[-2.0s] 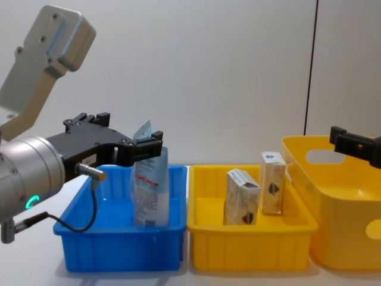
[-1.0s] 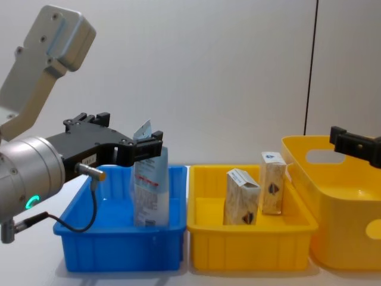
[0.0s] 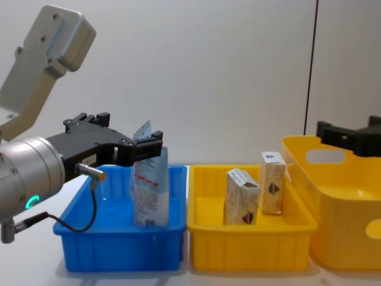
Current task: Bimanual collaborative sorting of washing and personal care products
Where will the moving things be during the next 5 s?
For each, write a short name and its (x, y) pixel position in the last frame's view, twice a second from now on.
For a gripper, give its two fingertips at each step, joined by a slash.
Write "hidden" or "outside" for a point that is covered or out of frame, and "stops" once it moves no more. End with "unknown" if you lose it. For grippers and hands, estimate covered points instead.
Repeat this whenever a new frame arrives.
white patterned tissue pack: (241, 201) (241, 201) (241, 201) (241, 201) (241, 201) (241, 201) (241, 202) (240, 202) (241, 203) (251, 201) (253, 201)
right gripper: (319, 129)/(371, 122) (271, 133)/(313, 130) (232, 126)/(262, 120) (233, 130)/(256, 120) (233, 140)/(252, 126) (234, 158)/(251, 142) (232, 170)/(249, 152) (228, 179)/(245, 160) (224, 184)/(242, 165) (229, 186)/(246, 167) (228, 187)/(247, 168)

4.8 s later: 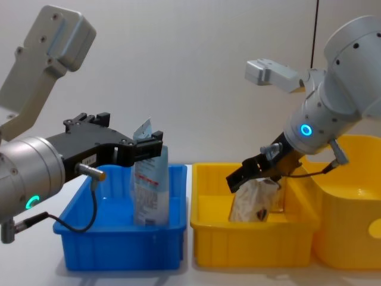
white patterned tissue pack: (253, 201) (253, 201) (249, 200) (245, 199) (241, 191) (236, 172) (231, 153) (248, 94) (304, 70) (346, 84) (357, 103)
right gripper: (230, 185)/(248, 166) (226, 190)/(244, 172) (228, 192)/(243, 174) (232, 191)/(241, 177) (232, 182)/(239, 170) (228, 162)/(235, 150) (224, 141)/(231, 130) (242, 82)/(249, 72) (297, 58)/(305, 47) (337, 72)/(345, 61) (349, 91)/(356, 80)

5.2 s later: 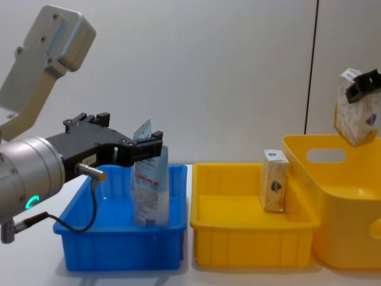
white patterned tissue pack: (358, 107) (360, 109) (354, 151) (367, 208) (370, 220) stops
left gripper: (105, 118)/(159, 138) (105, 118)/(159, 138) (105, 118)/(159, 138) (105, 118)/(159, 138) (110, 121)/(163, 141) (115, 131)/(167, 150) (118, 139)/(169, 159) (120, 151)/(171, 173) (123, 158)/(173, 180) (127, 159)/(178, 181) (131, 161)/(182, 181)
right gripper: (349, 96)/(357, 85) (351, 98)/(358, 86) (347, 99)/(362, 84) (340, 101)/(360, 85) stops

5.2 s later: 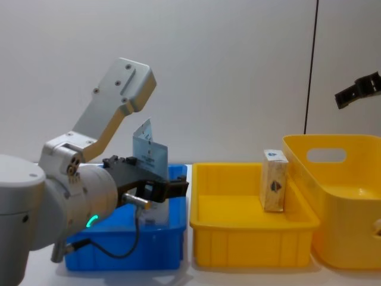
left gripper: (133, 161)/(183, 182) (133, 160)/(183, 181) (133, 158)/(183, 181) (133, 155)/(182, 178) (134, 156)/(184, 176) (139, 158)/(182, 173) (148, 161)/(174, 170) (157, 165)/(167, 169) (157, 165)/(167, 169) (157, 165)/(167, 169) (161, 166)/(170, 170)

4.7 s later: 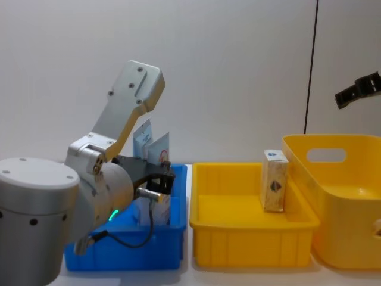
blue and white cleanser tube: (155, 190) (160, 191) (147, 181) (136, 157) (136, 112) (147, 75) (166, 69) (192, 68) (212, 61) (221, 57) (220, 59)
left gripper: (157, 165)/(167, 169) (164, 167)/(173, 170) (151, 152)/(160, 155) (135, 126)/(144, 129) (128, 82)/(139, 83) (133, 39)/(144, 37) (153, 35)/(164, 32) (180, 36)/(190, 33) (201, 27)/(212, 25) (212, 24)/(222, 21) (212, 26)/(222, 24)
right gripper: (338, 101)/(359, 85) (338, 101)/(359, 85) (338, 101)/(359, 85) (338, 101)/(359, 85) (338, 101)/(359, 85) (333, 102)/(355, 86) (316, 106)/(341, 88) (308, 106)/(333, 88) (295, 100)/(324, 80) (282, 100)/(309, 66) (270, 99)/(294, 60)

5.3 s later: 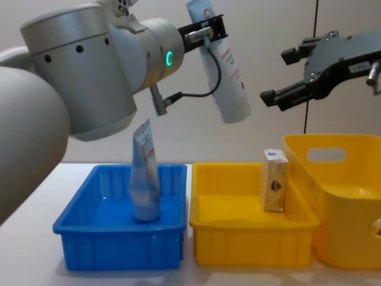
blue and white cleanser tube: (219, 60) (214, 62) (210, 63) (213, 64) (217, 64) (219, 64) (218, 64) (217, 64) (216, 65) (213, 68) (210, 70)
left gripper: (211, 28)/(221, 25) (206, 31)/(216, 28) (202, 32)/(213, 29) (206, 32)/(216, 29) (210, 32)/(220, 29) (213, 32)/(223, 29) (214, 32)/(224, 29) (213, 32)/(224, 29) (211, 32)/(227, 28) (198, 33)/(238, 25) (187, 34)/(247, 23)
right gripper: (264, 98)/(285, 57) (253, 99)/(279, 62) (238, 107)/(267, 76) (225, 110)/(255, 80) (212, 113)/(242, 83) (202, 114)/(230, 87) (201, 110)/(221, 90) (201, 108)/(218, 91) stops

